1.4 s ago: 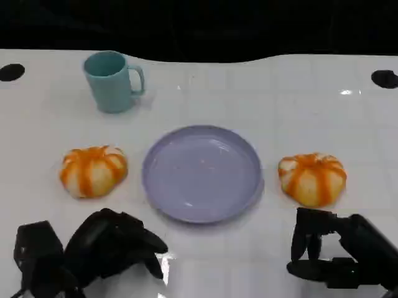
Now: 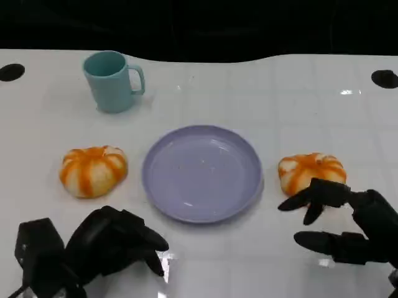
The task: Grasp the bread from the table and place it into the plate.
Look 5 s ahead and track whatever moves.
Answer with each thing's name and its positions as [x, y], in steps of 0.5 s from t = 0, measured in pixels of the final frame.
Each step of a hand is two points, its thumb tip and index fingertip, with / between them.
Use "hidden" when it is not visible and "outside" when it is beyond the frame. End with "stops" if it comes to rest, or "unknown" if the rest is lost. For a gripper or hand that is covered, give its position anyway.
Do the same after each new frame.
orange-striped bread roll: [312, 179] [312, 179] [312, 179] [312, 179] [313, 177] [312, 174] [307, 164] [291, 158] [255, 157] [220, 157] [214, 168]
right robot hand: [294, 237]/[279, 208] [306, 228]/[288, 170] [313, 222]/[296, 153] [314, 217]/[294, 151] [310, 213]/[293, 152] [306, 208]/[292, 153] [299, 195]/[290, 154] [282, 186]/[275, 154] [251, 185]/[240, 153] [221, 184]/[206, 151] [216, 187]/[200, 154]

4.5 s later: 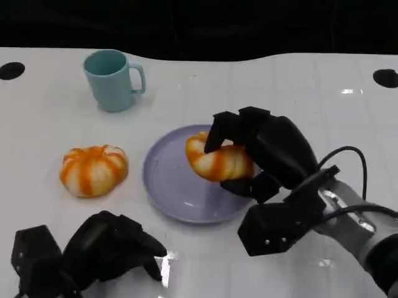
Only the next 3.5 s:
orange-striped bread roll: [220, 157] [214, 168] [207, 186] [208, 190] stops
right robot hand: [221, 184]/[206, 151] [216, 187]/[200, 154] [211, 184]/[190, 137] [215, 189]/[191, 131] [232, 205]/[212, 167] [265, 230]/[263, 216] [285, 249]/[291, 244] [292, 263]/[299, 258]

